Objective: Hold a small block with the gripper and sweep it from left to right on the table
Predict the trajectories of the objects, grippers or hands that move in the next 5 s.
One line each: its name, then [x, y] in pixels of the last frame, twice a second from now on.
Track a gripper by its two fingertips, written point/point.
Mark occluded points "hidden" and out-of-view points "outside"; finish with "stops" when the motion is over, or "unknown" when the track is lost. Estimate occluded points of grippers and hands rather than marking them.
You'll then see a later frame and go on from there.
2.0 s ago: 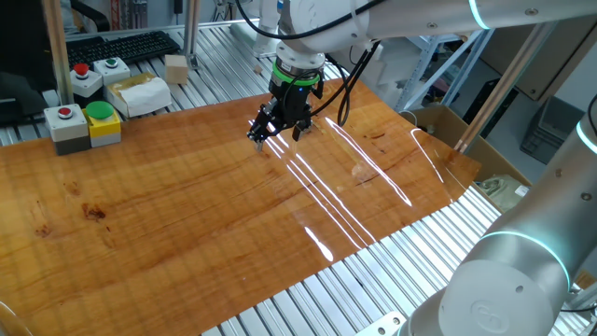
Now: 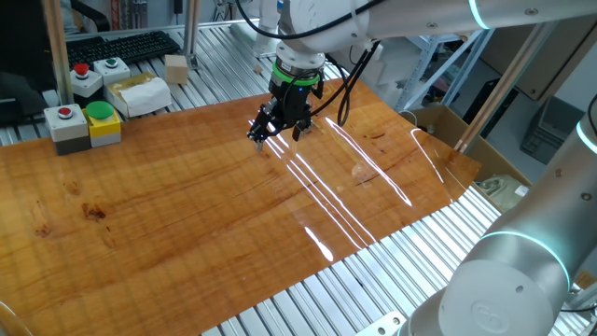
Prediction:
gripper: [257, 151]/[293, 140] [257, 153]/[291, 143] [267, 159]/[281, 154] [273, 158]/[274, 158] [270, 161]/[270, 161] [270, 162]/[270, 162] [268, 160]/[268, 160] [268, 148]/[268, 148] [276, 137]/[276, 137] [281, 127]/[281, 127] [283, 131]/[283, 131]

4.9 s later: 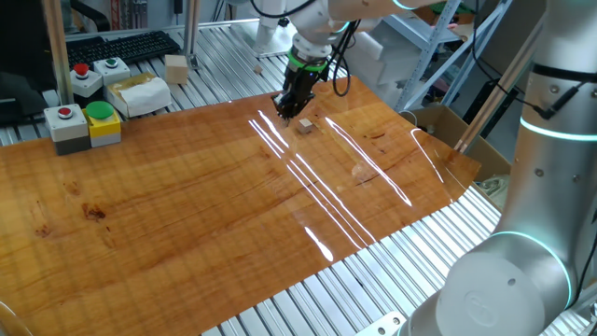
gripper: [283, 126]/[283, 126] [284, 131]/[284, 131] [283, 131]/[283, 131] [283, 131]/[283, 131] [283, 131]/[283, 131] [286, 129]/[286, 129] [290, 126]/[294, 124] [292, 121]/[297, 120] [294, 117]/[299, 115] [293, 118]/[303, 114] [292, 119]/[306, 114]

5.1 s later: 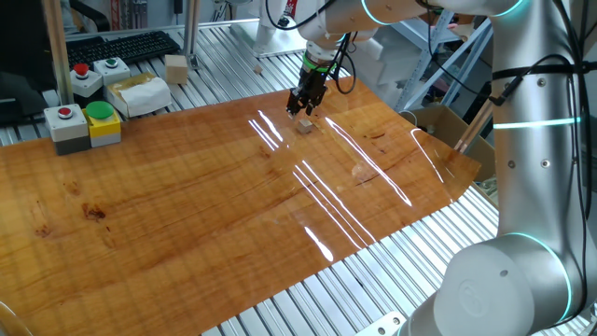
small wooden block: [305, 126] [305, 126] [305, 126] [304, 126] [304, 126] [303, 127] [303, 127] [302, 127] [300, 127] [295, 128] [288, 128]
gripper: [292, 120]/[306, 114] [293, 121]/[307, 115] [293, 124]/[308, 118] [293, 125]/[307, 120] [294, 126]/[304, 123] [296, 126]/[302, 123] [296, 126]/[302, 123] [295, 126]/[302, 123] [293, 126]/[300, 123] [288, 126]/[295, 124] [283, 127]/[290, 125]

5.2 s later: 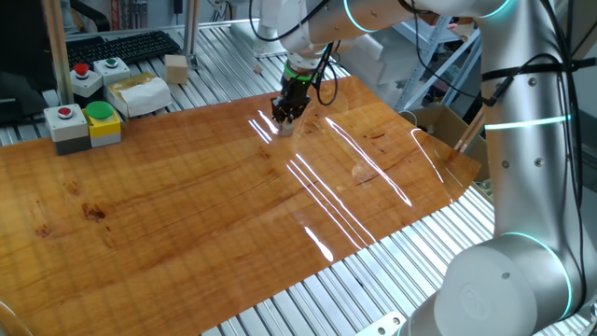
small wooden block: [285, 129] [281, 131] [279, 131] [277, 132] [275, 132] [272, 133] [268, 134] [263, 135] [260, 136] stops
gripper: [280, 128]/[287, 126] [274, 129]/[281, 127] [272, 130]/[280, 128] [270, 130]/[278, 128] [269, 131]/[276, 129] [267, 131]/[275, 129] [260, 132]/[269, 130] [255, 134]/[264, 132] [253, 135]/[261, 133] [251, 135]/[259, 134] [248, 134]/[257, 133]

